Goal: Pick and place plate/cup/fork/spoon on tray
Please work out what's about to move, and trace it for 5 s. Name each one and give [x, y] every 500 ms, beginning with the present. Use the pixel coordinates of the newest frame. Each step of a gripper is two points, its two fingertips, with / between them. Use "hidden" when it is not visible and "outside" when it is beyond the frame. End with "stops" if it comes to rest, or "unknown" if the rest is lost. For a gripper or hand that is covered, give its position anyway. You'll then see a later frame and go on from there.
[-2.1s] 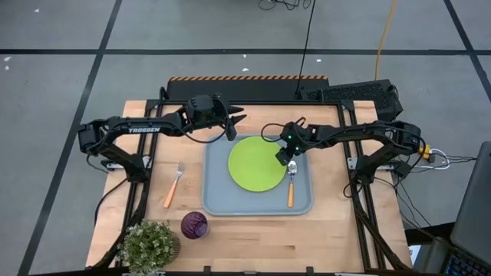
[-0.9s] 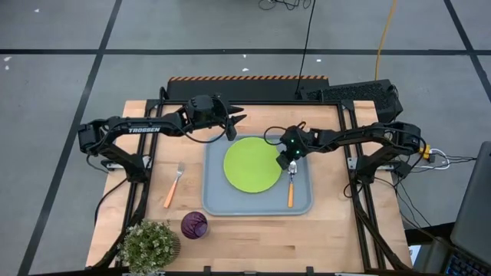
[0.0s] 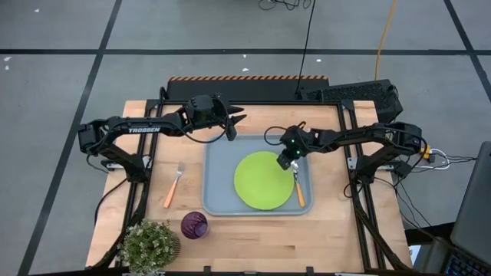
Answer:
robot's left gripper: [244, 110]/[246, 115] [244, 110]/[246, 116] [243, 110]/[246, 116] [243, 110]/[246, 116] [243, 112]/[245, 118] [225, 116]/[227, 123] [202, 145]/[203, 151] [197, 192]/[197, 199] [194, 206]/[194, 214] [193, 206]/[193, 214] [194, 210]/[194, 218]
robot's right gripper: [278, 156]/[278, 156] [276, 154]/[276, 154] [276, 153]/[276, 153] [275, 153]/[277, 153] [270, 148]/[274, 145] [266, 136]/[269, 131] [269, 140]/[272, 135] [268, 144]/[271, 140] [268, 146]/[271, 142] [266, 154]/[269, 149] [266, 154]/[269, 149]

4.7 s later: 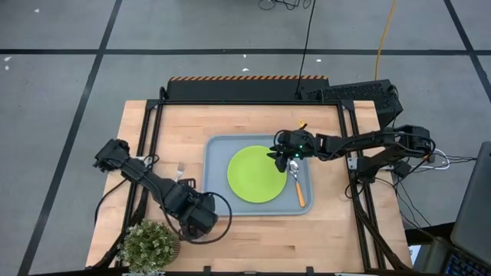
purple cup: [195, 225] [195, 225] [195, 225] [195, 225] [195, 225] [195, 225] [195, 225] [194, 223] [193, 221] [195, 214] [203, 172]
robot's left gripper: [192, 208]/[192, 216] [195, 210]/[195, 218] [196, 211]/[196, 219] [197, 211]/[197, 219] [194, 206]/[194, 213] [197, 208]/[196, 216] [193, 204]/[193, 212] [193, 207]/[193, 208] [193, 208]/[193, 208] [194, 201]/[194, 202] [199, 160]/[199, 161]

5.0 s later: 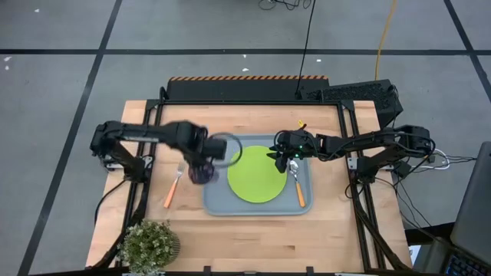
purple cup: [203, 172] [207, 143] [210, 143] [213, 143] [213, 142] [213, 142] [213, 142] [216, 141] [217, 142] [218, 145] [218, 146]
robot's left gripper: [199, 160]/[199, 161] [202, 133]/[202, 133] [205, 132]/[205, 132] [209, 131]/[209, 132] [207, 132]/[208, 133] [208, 132]/[209, 133] [209, 131]/[210, 133] [209, 131]/[211, 136] [209, 130]/[211, 136] [208, 133]/[208, 134] [211, 138]/[211, 138]

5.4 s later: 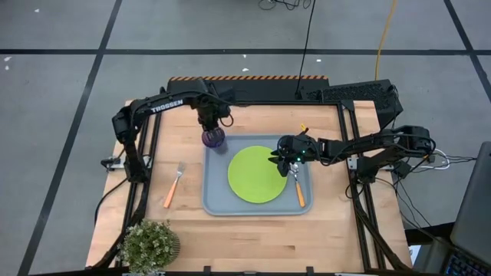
robot's left gripper: [210, 130]/[210, 130] [210, 130]/[210, 131] [209, 133]/[209, 133] [208, 132]/[209, 134] [210, 130]/[211, 133] [210, 129]/[211, 132] [210, 124]/[211, 127] [230, 111]/[230, 115] [232, 125]/[231, 130] [208, 133]/[209, 137] [207, 128]/[207, 132]
robot's right gripper: [268, 158]/[270, 153] [268, 158]/[270, 153] [268, 158]/[270, 153] [268, 158]/[270, 153] [268, 158]/[270, 153] [268, 158]/[270, 153] [268, 158]/[270, 153] [271, 158]/[273, 152] [268, 160]/[270, 154] [269, 159]/[271, 154] [277, 146]/[281, 141]

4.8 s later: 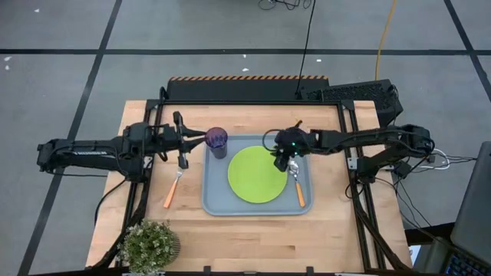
robot's left gripper: [207, 133]/[208, 138] [204, 122]/[205, 126] [199, 120]/[200, 125] [200, 125]/[200, 129] [203, 135]/[203, 140] stops
robot's right gripper: [270, 152]/[273, 147] [278, 149]/[282, 144] [268, 137]/[272, 131] [268, 137]/[272, 132] [275, 144]/[279, 138] [278, 150]/[281, 145] [280, 153]/[283, 148] [281, 158]/[284, 153] [273, 158]/[277, 153] [279, 156]/[283, 151] [285, 175]/[288, 169]

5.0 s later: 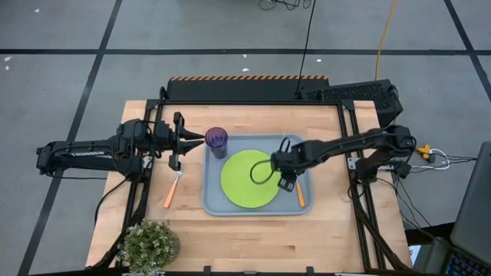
robot's left gripper: [204, 137]/[203, 141] [204, 138]/[203, 142] [204, 138]/[203, 142] [204, 138]/[203, 142] [204, 138]/[203, 143] [204, 139]/[203, 143] [204, 139]/[203, 143] [204, 139]/[203, 143] [204, 140]/[203, 144] [198, 138]/[198, 142] [193, 136]/[193, 141]
robot's right gripper: [285, 175]/[288, 169] [282, 192]/[284, 185] [276, 192]/[278, 186] [276, 191]/[278, 185] [280, 194]/[282, 188] [271, 194]/[274, 188] [282, 182]/[286, 176] [294, 177]/[299, 172] [284, 179]/[289, 174] [283, 180]/[288, 176] [291, 184]/[297, 180]

